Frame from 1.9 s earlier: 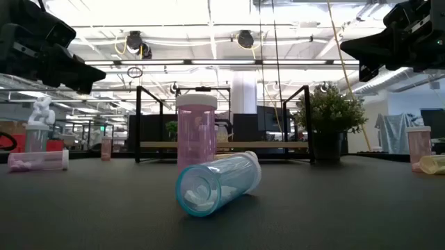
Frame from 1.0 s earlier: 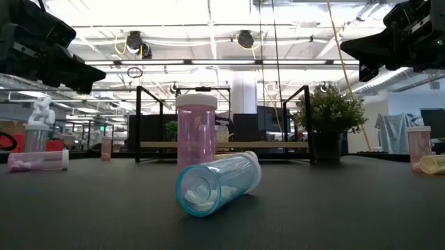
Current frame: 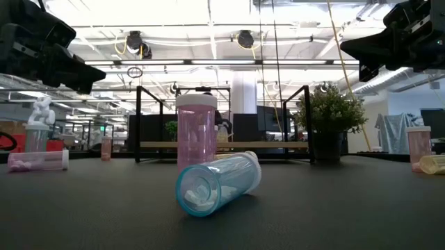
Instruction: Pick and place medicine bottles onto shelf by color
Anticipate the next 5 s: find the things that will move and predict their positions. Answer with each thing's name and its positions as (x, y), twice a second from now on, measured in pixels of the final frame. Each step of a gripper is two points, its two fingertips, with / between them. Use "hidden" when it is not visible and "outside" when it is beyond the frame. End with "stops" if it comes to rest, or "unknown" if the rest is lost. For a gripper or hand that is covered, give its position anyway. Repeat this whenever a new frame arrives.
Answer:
left gripper: (106, 74)/(105, 76) (106, 74)/(105, 76) (106, 74)/(105, 76) (115, 69)/(115, 72) (111, 14)/(112, 17) (122, 53)/(122, 56) (108, 66)/(111, 65) (106, 101)/(115, 100) (103, 131)/(117, 131) (99, 139)/(114, 140) (101, 142)/(115, 142)
right gripper: (340, 45)/(341, 48) (340, 45)/(341, 48) (340, 35)/(341, 39) (340, 28)/(340, 31) (334, 43)/(332, 48) (312, 22)/(313, 30) (309, 23)/(313, 33) (316, 43)/(323, 53) (322, 61)/(332, 71) (320, 67)/(330, 77) (316, 65)/(327, 75)

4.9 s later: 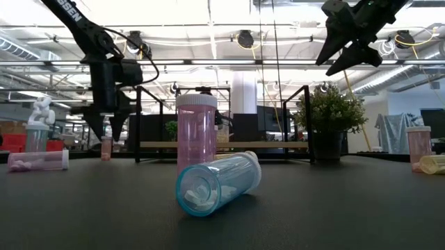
salmon-red pill bottle: (106, 149) (104, 148) (99, 145) (137, 108) (181, 83) hidden (179, 130) hidden hidden hidden hidden
left gripper: (101, 142)/(116, 142) (99, 141)/(113, 142) (96, 138)/(107, 139) (134, 101)/(143, 102) (176, 76)/(184, 76) (179, 116)/(187, 116) (177, 123)/(186, 123) (178, 122)/(187, 122) (178, 123)/(189, 123) (179, 123)/(191, 123) (176, 110)/(189, 110)

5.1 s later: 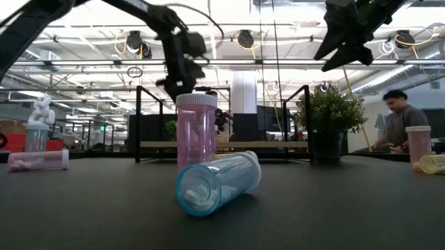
green pill bottle: (36, 145) (36, 145) (36, 145) (36, 145) (36, 145) (36, 145) (38, 143) (48, 133) (57, 123) (80, 96) (154, 63)
left gripper: (176, 107)/(188, 107) (170, 77)/(179, 75) (161, 36)/(170, 30) (126, 29)/(137, 22) (94, 60)/(105, 54) (64, 97)/(75, 94) (42, 125)/(53, 124) (49, 117)/(59, 116) (56, 108)/(65, 109) (76, 89)/(83, 92) (148, 58)/(157, 56)
right gripper: (314, 59)/(323, 71) (293, 14)/(295, 30) (288, 13)/(289, 30) (286, 15)/(289, 33) (275, 19)/(281, 39) (263, 24)/(272, 46) (254, 27)/(265, 51) (256, 20)/(266, 45) (259, 14)/(268, 39) (264, 4)/(271, 30) (289, 8)/(293, 30)

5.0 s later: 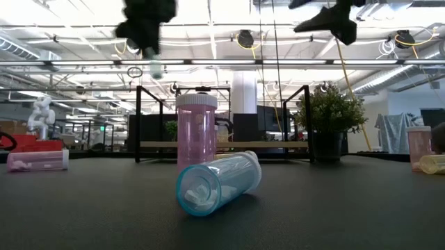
green pill bottle: (154, 63) (196, 76) hidden hidden hidden hidden hidden hidden hidden hidden hidden
left gripper: (148, 58)/(157, 56) (192, 72)/(200, 69) (196, 92)/(204, 90) (201, 111)/(209, 110) (203, 121)/(211, 120) (203, 124)/(211, 123) (203, 124)/(211, 123) (203, 124)/(211, 123) (203, 123)/(211, 122) (200, 121)/(209, 120) (197, 119)/(208, 118)
right gripper: (289, 8)/(293, 30) (305, 28)/(307, 48) (299, 45)/(304, 62) (293, 62)/(302, 75) (290, 69)/(300, 81) stops

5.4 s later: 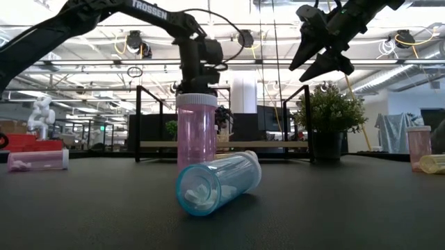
purple-pink pill bottle: (38, 161) (38, 161) (38, 161) (38, 161) (38, 161) (38, 161) (38, 161) (63, 146) (88, 131) (130, 97) hidden
left gripper: (195, 117)/(207, 116) (212, 94)/(221, 89) (222, 72)/(230, 63) (204, 46)/(214, 35) (160, 48)/(169, 37) (107, 96)/(114, 88) (54, 144)/(59, 139) (73, 138)/(81, 135) (92, 131)/(103, 132) (128, 103)/(143, 106) outside
right gripper: (289, 69)/(300, 81) (284, 53)/(291, 67) (282, 40)/(284, 56) (275, 32)/(275, 47) (262, 25)/(265, 41) (259, 24)/(265, 42) (257, 24)/(264, 44) (259, 15)/(266, 33) (261, 7)/(268, 23) (257, 0)/(261, 0) outside

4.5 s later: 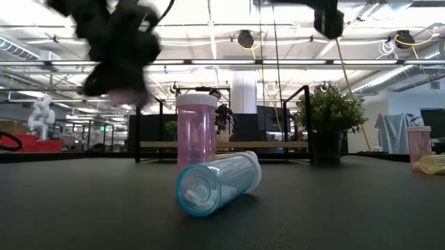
purple-pink pill bottle: (130, 97) hidden hidden hidden hidden hidden hidden (253, 4) stops
left gripper: (128, 103)/(143, 106) outside outside outside outside outside outside (249, 4)/(260, 0) (250, 11)/(260, 1) stops
right gripper: (257, 0)/(261, 0) outside outside outside outside outside (246, 3)/(244, 9) (257, 9)/(255, 24) (257, 11)/(256, 26) stops

